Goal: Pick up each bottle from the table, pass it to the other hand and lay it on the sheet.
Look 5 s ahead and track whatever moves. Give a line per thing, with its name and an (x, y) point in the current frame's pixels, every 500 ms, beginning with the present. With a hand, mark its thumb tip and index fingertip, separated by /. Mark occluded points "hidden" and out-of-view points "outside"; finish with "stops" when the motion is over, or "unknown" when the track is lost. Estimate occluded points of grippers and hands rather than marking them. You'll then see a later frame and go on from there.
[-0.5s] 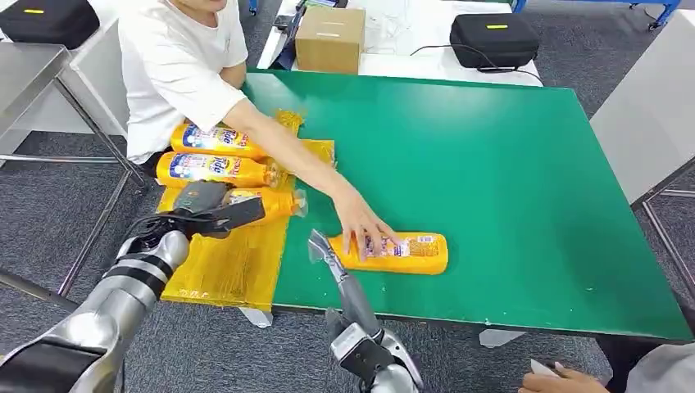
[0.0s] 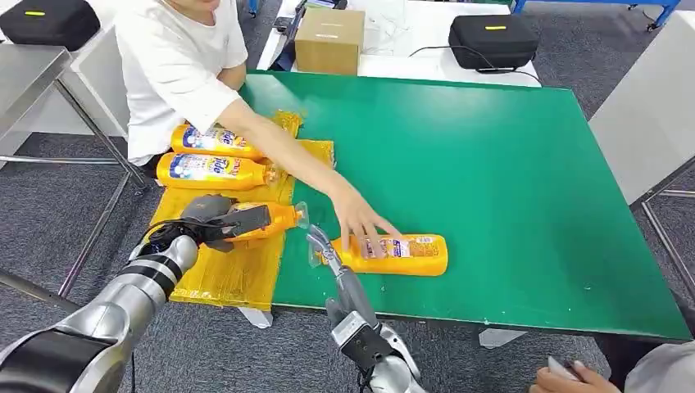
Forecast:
orange detergent bottle: (382, 254) (382, 256) (382, 257) (382, 257) (382, 257) (376, 251) (369, 244) (367, 242) (368, 242) (371, 241) (374, 236)
orange detergent bottle: (243, 221) (249, 223) (254, 224) (245, 223) (200, 196) stops
white and black computer mouse: (564, 372) hidden hidden hidden (666, 207) (646, 243) (627, 278) (622, 299) (629, 281) (634, 276) (634, 273)
left robot hand: (231, 249)/(235, 200) (251, 243)/(251, 186) (271, 237)/(268, 172) (265, 206)/(238, 128) (197, 193)/(116, 111) (212, 205)/(137, 123) (227, 217)/(159, 134) (258, 217)/(203, 135) (266, 220)/(215, 142) (260, 235)/(211, 160) (251, 238)/(202, 166)
right robot hand: (330, 301)/(309, 227) (332, 299)/(314, 229) (333, 297)/(318, 230) (342, 301)/(332, 232) (383, 300)/(406, 232) (403, 281)/(420, 216) (422, 262)/(434, 200) (389, 252)/(381, 198) (377, 255)/(371, 210) (380, 254)/(384, 210) (382, 252)/(381, 217)
human hand on the left: (345, 250)/(365, 256) (244, 223)/(260, 233) (143, 196)/(155, 211) (206, 230)/(212, 244) (172, 170)/(176, 187) (174, 169)/(177, 183) (177, 167)/(179, 180) (181, 155)/(186, 166) (174, 96)/(184, 104) (193, 82)/(202, 93) (206, 87)/(215, 96)
human hand on the right: outside outside (189, 128)/(174, 142) (187, 117)/(163, 124) (200, 134)/(190, 147) (199, 132)/(188, 146) (198, 131)/(186, 146) (176, 122)/(155, 132) (174, 136)/(160, 151) stops
second person's hand: (577, 364)/(540, 371) outside outside outside (667, 229)/(646, 198) (656, 266)/(625, 237) (646, 302)/(604, 277) (640, 321)/(596, 299) (632, 303)/(601, 274) (636, 296)/(614, 266) (635, 293)/(614, 261)

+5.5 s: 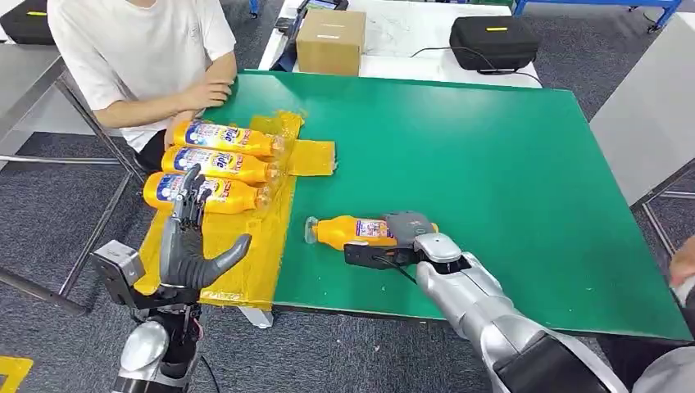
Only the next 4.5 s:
orange detergent bottle: (375, 233) (339, 235) (322, 236) (303, 234) (268, 251) (246, 259) (241, 254) (236, 249) (228, 226) (229, 230)
white and black computer mouse: (687, 291) hidden hidden hidden hidden hidden hidden hidden hidden (596, 388)
left robot hand: (248, 237)/(199, 165) (253, 264)/(213, 194) (301, 314)/(271, 235) (308, 297)/(272, 231) (296, 291)/(264, 214) (287, 282)/(257, 206) (283, 270)/(255, 214) (278, 257)/(252, 223) (257, 245)/(204, 213) (239, 250)/(235, 203)
right robot hand: (383, 251)/(386, 216) (353, 259)/(356, 219) (329, 270)/(337, 216) (314, 268)/(319, 214) (291, 281)/(287, 228) (275, 294)/(269, 236) (271, 308)/(271, 236) (266, 322)/(273, 236) (291, 337)/(278, 253) (289, 342)/(279, 259)
human hand on the left: (224, 81)/(231, 89) (276, 84)/(285, 88) (278, 81)/(288, 81) (283, 86)/(295, 90) stops
second person's hand: (692, 302)/(672, 279) outside outside outside outside outside outside outside outside (616, 381)/(587, 391)

